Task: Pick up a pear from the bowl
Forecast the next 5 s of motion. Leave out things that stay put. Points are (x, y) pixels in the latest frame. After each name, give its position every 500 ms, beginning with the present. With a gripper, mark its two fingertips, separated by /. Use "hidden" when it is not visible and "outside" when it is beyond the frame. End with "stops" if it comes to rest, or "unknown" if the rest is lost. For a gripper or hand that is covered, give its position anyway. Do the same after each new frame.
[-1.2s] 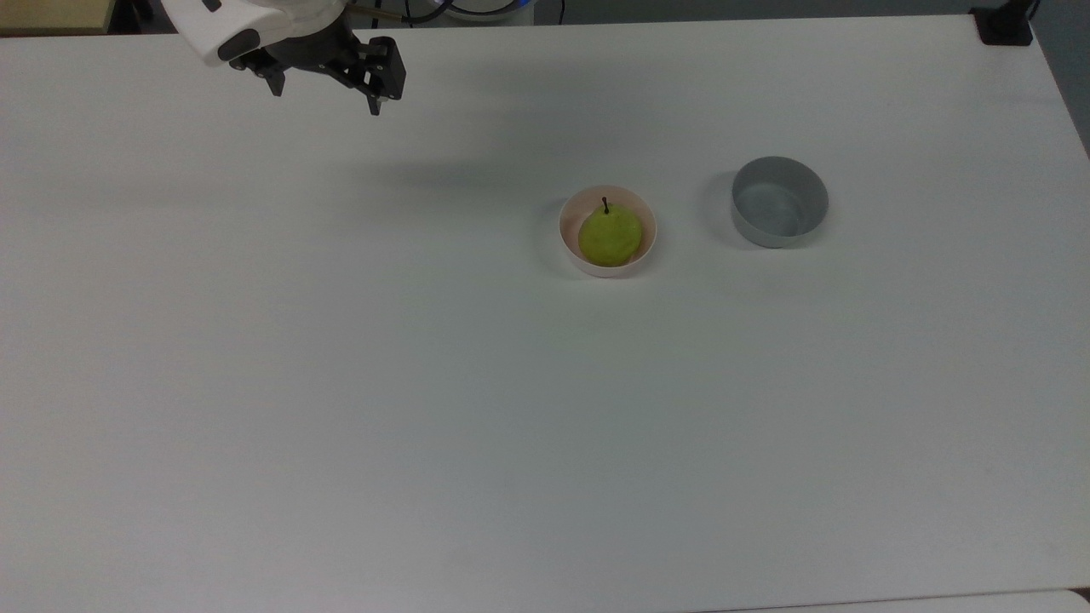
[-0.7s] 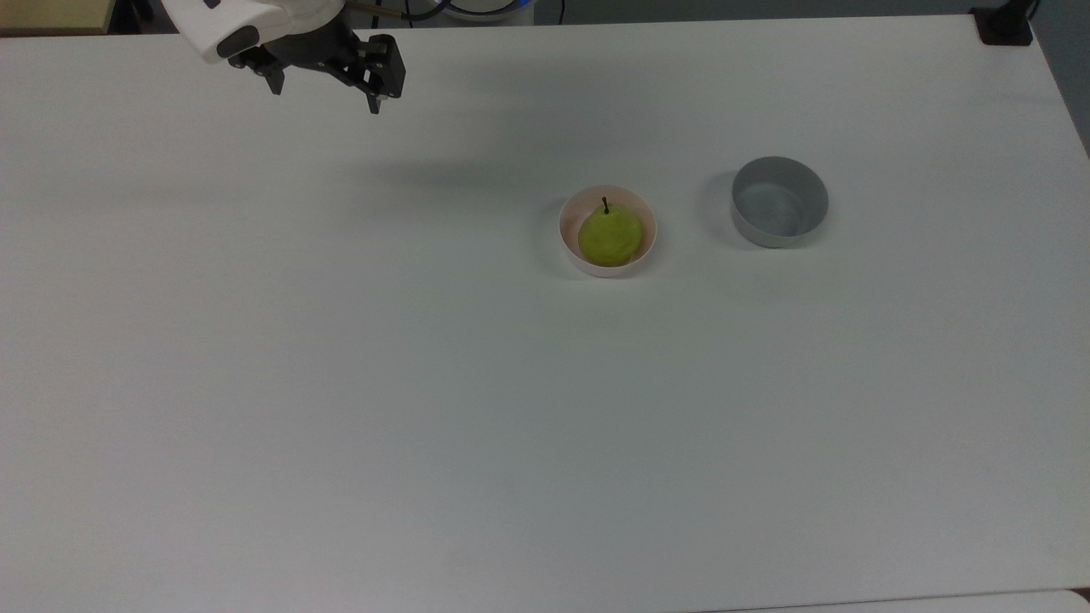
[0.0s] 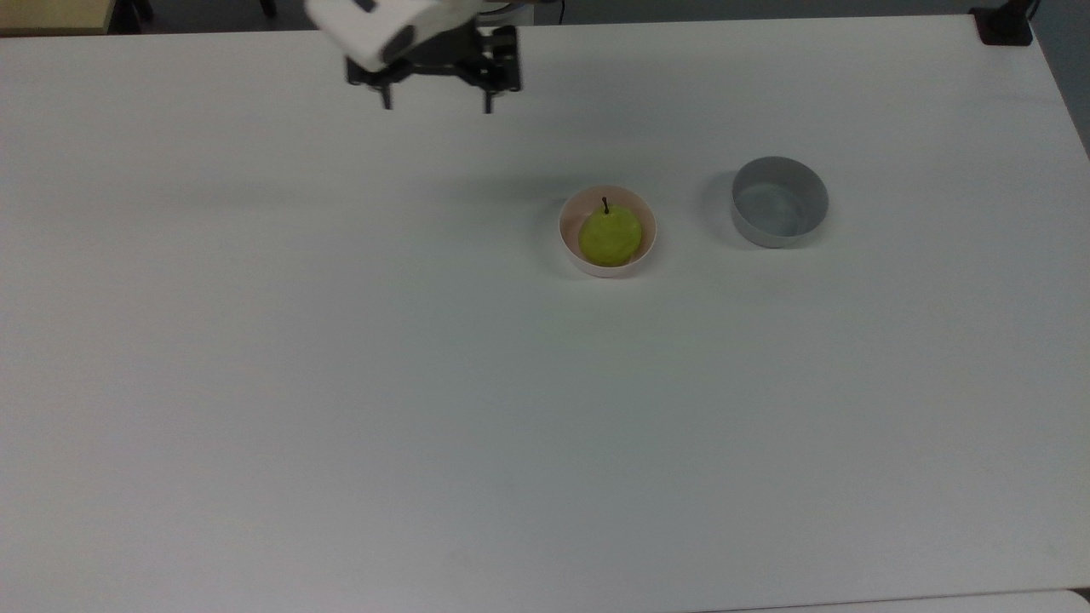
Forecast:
green pear: (610, 235) (610, 235) (610, 235) (608, 236) (605, 237) (603, 221) (548, 196) (427, 196) (387, 227) (402, 263) (402, 264)
gripper: (391, 99)/(482, 104) (509, 120)/(595, 111) (580, 203)/(656, 193) (581, 226)/(649, 216) (579, 229)/(631, 221) (586, 220)/(640, 212) (535, 175)/(595, 170) (376, 173)/(440, 173) (358, 217)/(418, 217) (372, 249)/(431, 247) (345, 233)/(424, 233)

